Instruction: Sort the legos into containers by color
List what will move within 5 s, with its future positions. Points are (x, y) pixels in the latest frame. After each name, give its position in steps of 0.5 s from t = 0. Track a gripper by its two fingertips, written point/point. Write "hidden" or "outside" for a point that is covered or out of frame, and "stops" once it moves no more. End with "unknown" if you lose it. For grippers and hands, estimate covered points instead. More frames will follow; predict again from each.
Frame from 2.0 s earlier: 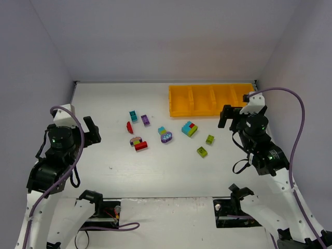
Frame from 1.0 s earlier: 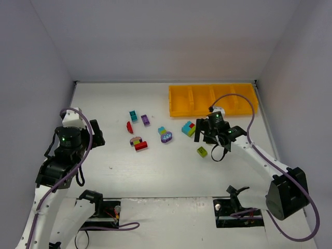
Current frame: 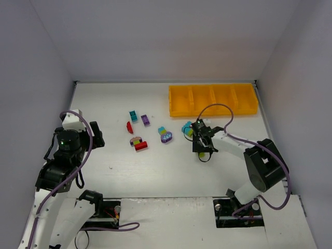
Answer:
lime green rectangular brick: (201, 153) (200, 148) hidden hidden (202, 100) (202, 100) (202, 100) hidden (201, 99) stops
lime green square brick: hidden hidden (210, 140) (210, 140) (210, 140) (210, 140) hidden (202, 104) stops
robot's left gripper: (79, 136)/(100, 132) (80, 136)/(102, 132) (81, 138)/(102, 134) (81, 139)/(102, 135) (86, 135)/(107, 132) (88, 135)/(108, 131) (88, 136)/(108, 132) (95, 137)/(115, 133) (106, 135)/(123, 130) (116, 127)/(132, 123) (127, 129)/(131, 128)
robot's right gripper: (196, 151)/(203, 151) (195, 121)/(201, 121) (199, 98)/(205, 99) (197, 99)/(214, 103) (207, 129)/(222, 134) (207, 138)/(212, 140) (205, 107)/(211, 108) (198, 96)/(206, 97) (194, 95)/(212, 96) (206, 101)/(224, 104) (206, 113)/(224, 116)

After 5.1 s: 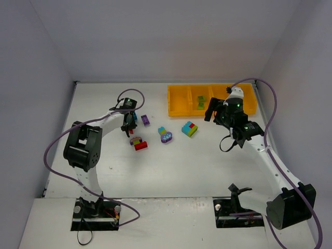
red half-round brick: (130, 128) (144, 116) (157, 119) (162, 123) hidden (165, 120) hidden hidden (241, 105) hidden hidden
robot's left gripper: (128, 129)/(131, 128) (141, 118)/(144, 119) (157, 122)/(160, 125) (159, 122)/(162, 126) (161, 122)/(163, 125) (147, 115)/(165, 125) (130, 124)/(150, 127) (117, 129)/(137, 127) (123, 118)/(141, 114) (124, 119)/(137, 115) (128, 116)/(133, 115)
robot's right gripper: (206, 113)/(223, 116) (191, 109)/(205, 109) (167, 112)/(178, 110) (158, 119)/(168, 117) (160, 123)/(163, 122) (182, 107)/(188, 107) (242, 95)/(247, 98) (243, 92)/(251, 96) (239, 87)/(252, 94) (222, 94)/(236, 100) (222, 106)/(236, 112)

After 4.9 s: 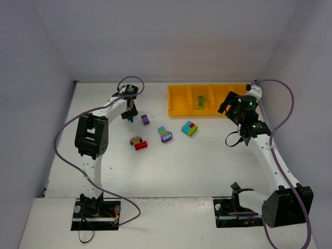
teal brick: (130, 117) hidden (176, 89) (180, 101) (180, 106) (179, 106) (179, 106) (179, 106) (179, 106) hidden hidden
purple rectangular brick: (145, 120) (145, 120) (145, 120) (145, 120) (145, 120) (145, 120) hidden hidden (161, 114) (163, 115) (166, 114)
robot's left gripper: (127, 118)/(132, 117) (142, 105)/(146, 105) (171, 92)/(176, 93) (172, 94)/(183, 95) (150, 97)/(164, 96) (136, 121)/(149, 118) (142, 125)/(146, 124) (142, 121)/(147, 121) (154, 117)/(159, 119) (160, 119)/(164, 122) (157, 117)/(165, 123)
robot's right gripper: (221, 105)/(236, 112) (221, 110)/(236, 116) (220, 114)/(235, 120) (219, 118)/(234, 123) (217, 119)/(232, 123) (216, 120)/(231, 125) (215, 123)/(229, 128) (203, 119)/(217, 122) (175, 114)/(187, 114) (162, 115)/(170, 114) (162, 115)/(166, 115)

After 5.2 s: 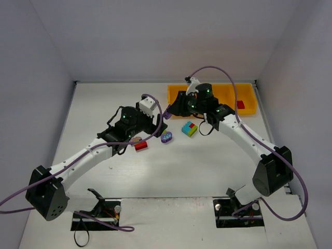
purple rectangular brick: (168, 113) hidden hidden hidden (223, 106) hidden (223, 106) stops
small lime green brick: (136, 143) (136, 143) (136, 143) (136, 143) (136, 143) (136, 143) (136, 143) (137, 143) (142, 134) (147, 121) (148, 121)
long red brick: (141, 146) (141, 146) (141, 146) (141, 146) (141, 146) (141, 146) (141, 146) (141, 146) (145, 137) (151, 122) (152, 123)
robot's left gripper: (153, 117)/(166, 124) (137, 127)/(152, 130) (124, 133)/(140, 131) (123, 140)/(138, 137) (123, 134)/(138, 132) (125, 140)/(141, 135) (127, 145)/(143, 140) (132, 144)/(142, 141) (139, 135)/(148, 130) (145, 121)/(153, 115) (147, 120)/(154, 113)
robot's right gripper: (168, 110)/(172, 110) (218, 94)/(222, 96) (230, 95)/(234, 97) (223, 96)/(233, 99) (214, 93)/(226, 96) (198, 110)/(211, 112) (194, 120)/(207, 121) (192, 123)/(204, 124) (179, 126)/(190, 126) (157, 123)/(167, 120) (151, 123)/(160, 120)

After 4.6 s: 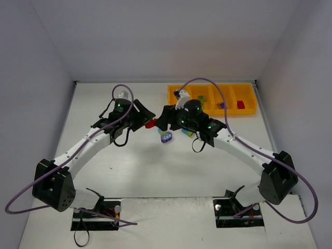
small lime green brick: (148, 122) (148, 121) (149, 121) (151, 125) (158, 133) (164, 141) (166, 137) (167, 135) (167, 132) stops
long red brick: (152, 123) (153, 123) (153, 124) (155, 129) (162, 136) (168, 144) (170, 141) (172, 139) (171, 135) (171, 132) (171, 131)
robot's left gripper: (146, 122)/(153, 116) (147, 121)/(155, 114) (148, 121)/(155, 114) (147, 121)/(155, 114) (145, 123)/(153, 116) (140, 128)/(150, 124) (137, 150)/(148, 147) (138, 142)/(154, 137) (153, 128)/(165, 122) (164, 129)/(171, 125) (166, 128)/(170, 125)
robot's right gripper: (154, 123)/(165, 121) (151, 122)/(159, 119) (152, 121)/(157, 120) (154, 126)/(159, 125) (161, 134)/(166, 133) (167, 141)/(172, 140) (169, 138)/(174, 137) (170, 137)/(175, 135) (170, 132)/(175, 129) (169, 129)/(174, 126) (170, 129)/(175, 126)

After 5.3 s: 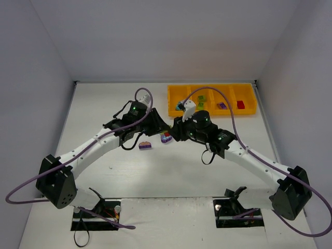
small lime green brick: (165, 130) (160, 119) (156, 123) (155, 125) (154, 128) (168, 111) (185, 107) (196, 103) (201, 102) (199, 105) (199, 104)
long red brick: (170, 133) (176, 143) (210, 108) hidden (240, 102) stops
robot's left gripper: (163, 129)/(168, 128) (156, 120)/(160, 118) (152, 124)/(156, 122) (149, 127)/(154, 126) (149, 129)/(154, 128) (163, 111)/(168, 111) (182, 104)/(186, 105) (195, 100)/(199, 102) (195, 96)/(204, 99) (183, 95)/(195, 99) (124, 106)/(138, 103)
robot's right gripper: (170, 132)/(175, 129) (174, 141)/(179, 139) (210, 106)/(216, 106) (248, 92)/(253, 96) (241, 95)/(253, 102) (244, 80)/(258, 89) (231, 105)/(244, 114) (225, 114)/(238, 122) (221, 122)/(234, 129) (213, 126)/(226, 131) (166, 131)/(178, 123)

